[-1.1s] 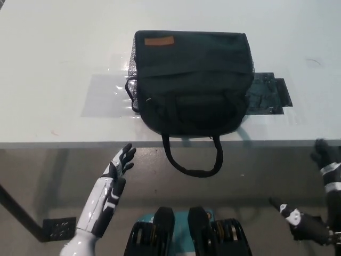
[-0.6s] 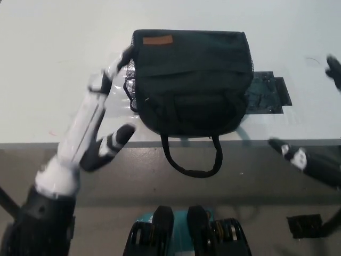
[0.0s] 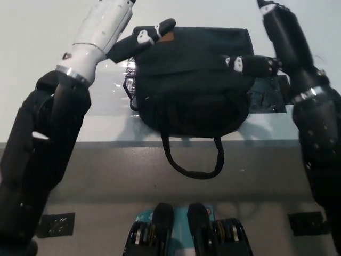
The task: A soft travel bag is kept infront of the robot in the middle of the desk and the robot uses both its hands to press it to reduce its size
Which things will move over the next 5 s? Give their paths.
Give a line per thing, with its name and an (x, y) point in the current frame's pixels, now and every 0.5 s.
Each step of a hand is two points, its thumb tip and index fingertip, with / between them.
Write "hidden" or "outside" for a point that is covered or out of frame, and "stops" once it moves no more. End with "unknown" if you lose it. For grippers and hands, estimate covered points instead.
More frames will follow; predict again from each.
black soft travel bag: (192, 83) (193, 82) (192, 82) (192, 83) (191, 85) (190, 96) (186, 109) (186, 114) (185, 113) (184, 106) (186, 101)
left robot hand: (174, 21)/(157, 0) (181, 0)/(169, 0) (189, 0)/(184, 0) (191, 12)/(182, 9) (202, 41)/(185, 33) (196, 60)/(184, 53) (181, 79)/(173, 71) (182, 89)/(173, 78) (194, 94)/(181, 79) (193, 95)/(184, 72) (195, 42)/(177, 26)
right robot hand: (222, 59)/(252, 0) (194, 40)/(225, 0) (173, 10)/(214, 0) (176, 33)/(212, 6) (190, 73)/(213, 20) (193, 90)/(217, 44) (196, 96)/(225, 60) (199, 94)/(231, 65) (189, 105)/(224, 68) (182, 110)/(198, 75) (194, 80)/(215, 39)

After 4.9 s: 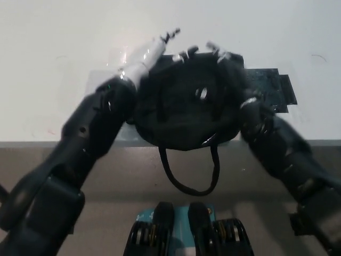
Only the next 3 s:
left robot hand: (197, 48)/(178, 30) (186, 3)/(166, 2) (177, 0)/(158, 0) (149, 77)/(147, 32) (108, 190)/(123, 129) (78, 244)/(106, 186) (82, 255)/(111, 207)
right robot hand: (192, 92)/(208, 44) (208, 6)/(258, 3) (225, 21)/(277, 0) (247, 77)/(298, 19) (266, 173)/(324, 97) (267, 249)/(312, 177) (263, 255)/(303, 194)

